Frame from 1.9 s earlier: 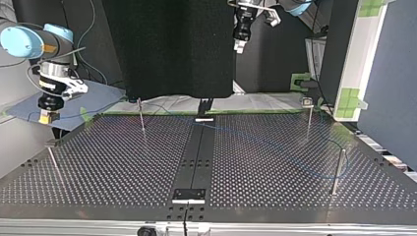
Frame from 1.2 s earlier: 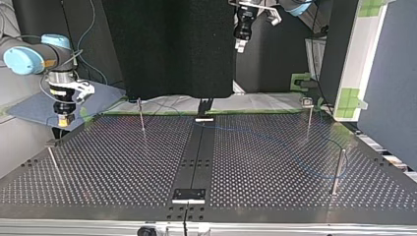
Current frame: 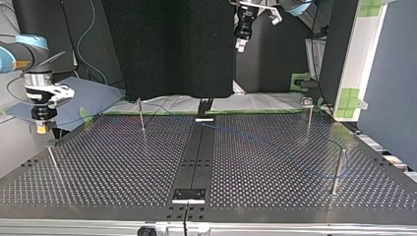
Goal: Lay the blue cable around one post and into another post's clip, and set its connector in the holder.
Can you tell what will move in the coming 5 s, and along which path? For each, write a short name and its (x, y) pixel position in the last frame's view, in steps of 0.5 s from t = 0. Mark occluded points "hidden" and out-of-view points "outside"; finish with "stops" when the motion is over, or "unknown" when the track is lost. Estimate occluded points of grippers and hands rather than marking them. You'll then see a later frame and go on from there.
gray cable connector: (47, 127) (49, 130) (50, 134) (53, 136) (55, 138) (56, 138) (57, 136) (59, 136) (60, 136) (58, 136) (55, 136)
robot's right gripper: (46, 127) (48, 128) (45, 135) (54, 136) (57, 139) (58, 138) (60, 136) (61, 135) (65, 134) (59, 134) (55, 135)

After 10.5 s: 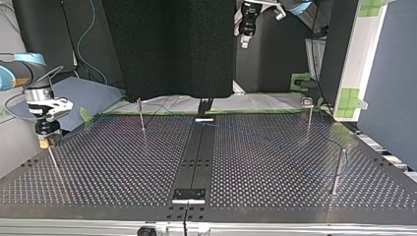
robot's left gripper: (243, 44) (244, 44) (244, 44) (244, 44) (243, 43) (243, 40) (245, 37) (243, 41) (243, 46) (247, 50) (248, 51)
robot's right gripper: (51, 141) (47, 140) (39, 137) (33, 127) (29, 124) (58, 117) (84, 105) (106, 98) (125, 102) (143, 96) (155, 87)

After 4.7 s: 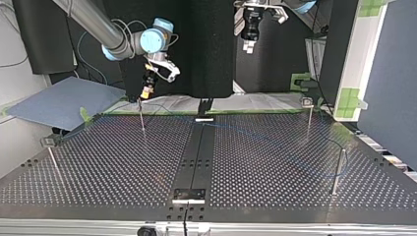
robot's left gripper: (247, 50) (249, 51) (250, 52) (252, 54) stops
robot's right gripper: (148, 92) (159, 81) (166, 61) (174, 46) (166, 45) (174, 57) (184, 60) stops

